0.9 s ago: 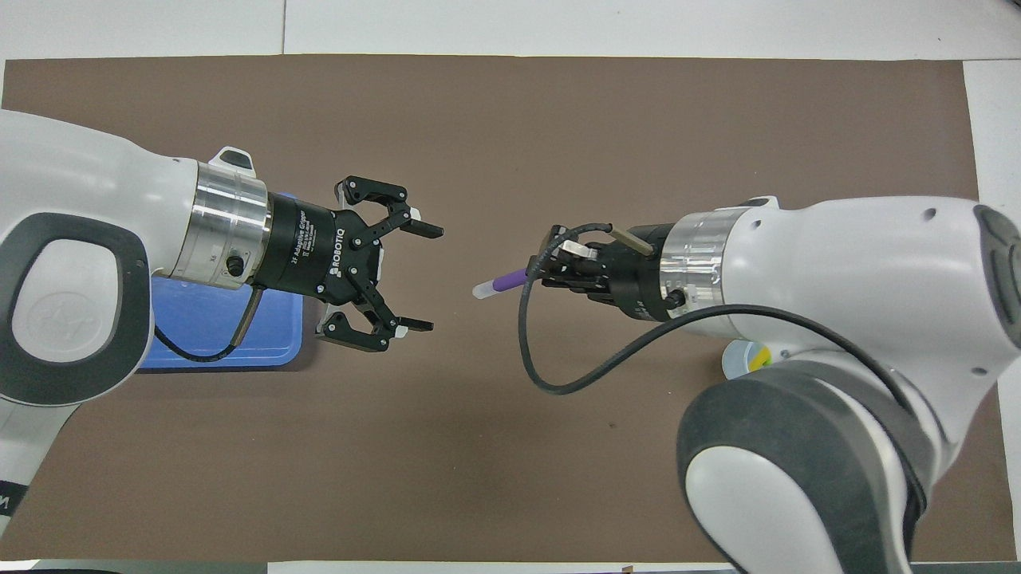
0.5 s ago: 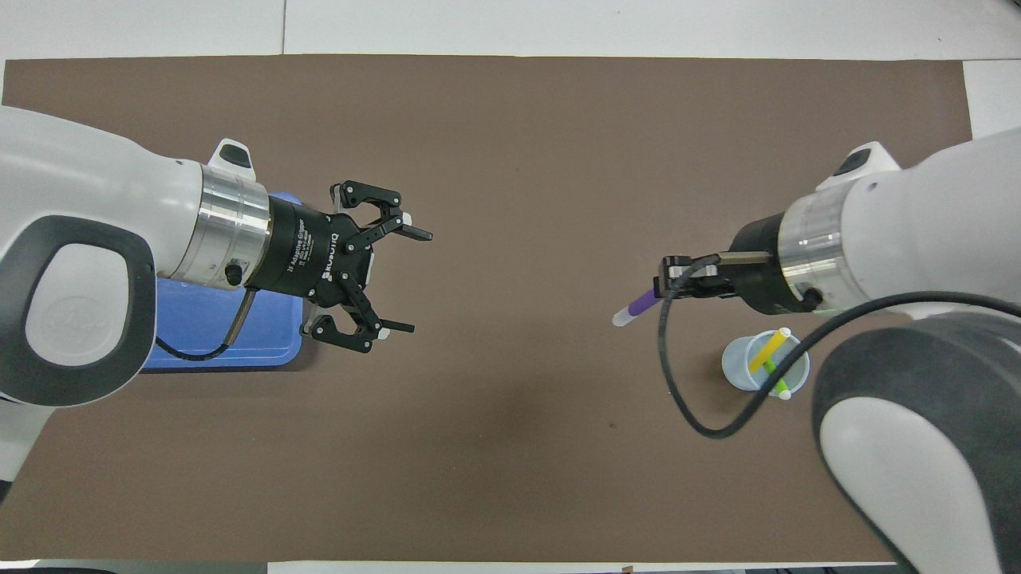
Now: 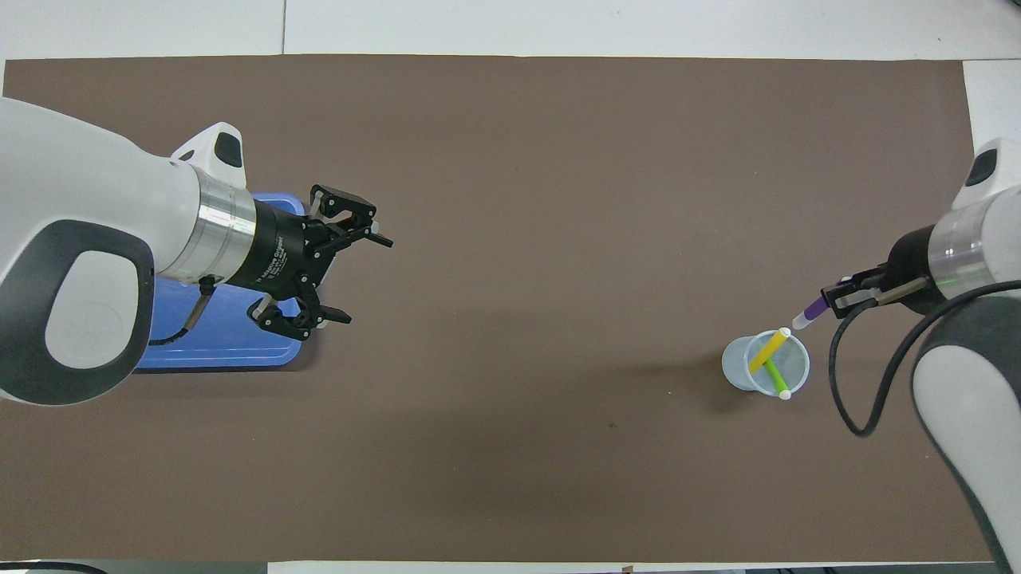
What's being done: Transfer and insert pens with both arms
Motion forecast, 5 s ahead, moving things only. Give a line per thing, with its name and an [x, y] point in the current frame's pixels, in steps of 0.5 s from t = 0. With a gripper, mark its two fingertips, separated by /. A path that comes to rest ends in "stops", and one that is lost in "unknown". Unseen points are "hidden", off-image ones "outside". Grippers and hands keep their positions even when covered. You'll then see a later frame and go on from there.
purple pen with white cap: [817, 308] [791, 342] [782, 347] stops
robot's left gripper: [392, 243]/[357, 314] [288, 256]/[224, 304] [164, 303]/[71, 318] [113, 309]/[16, 312] [135, 300]/[41, 302] [135, 295]/[41, 299] stops
robot's right gripper: [845, 288]/[830, 293] [820, 319]/[807, 325] [819, 335]/[806, 342] [843, 325]/[791, 350] [945, 276]/[867, 310] [981, 289]/[897, 312] [1018, 274]/[924, 287] outside/[929, 278] outside/[932, 272] stops

